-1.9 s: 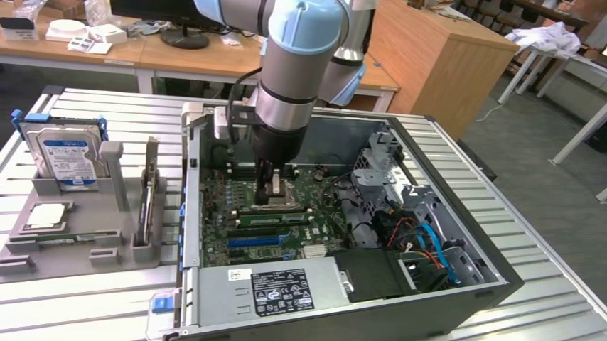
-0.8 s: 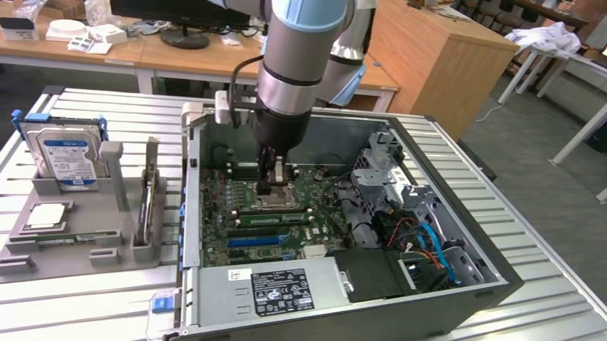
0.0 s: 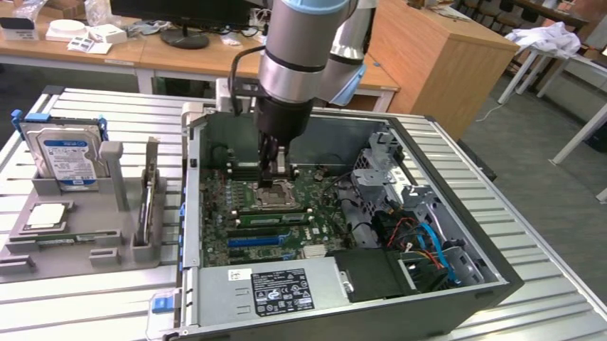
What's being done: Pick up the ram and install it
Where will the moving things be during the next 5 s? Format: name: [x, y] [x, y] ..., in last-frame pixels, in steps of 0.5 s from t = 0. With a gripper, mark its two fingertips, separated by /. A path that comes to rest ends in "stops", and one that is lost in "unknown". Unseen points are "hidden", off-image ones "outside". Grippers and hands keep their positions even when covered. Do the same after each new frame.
gripper: [264, 185]/[264, 185] [265, 181]/[265, 181] [265, 177]/[265, 178] [266, 174]/[266, 174] [267, 171]/[267, 172] [267, 171]/[267, 171] [270, 171]/[270, 172] [275, 171]/[275, 172] [279, 171]/[279, 172] [283, 172]/[283, 172] [287, 172]/[287, 172]

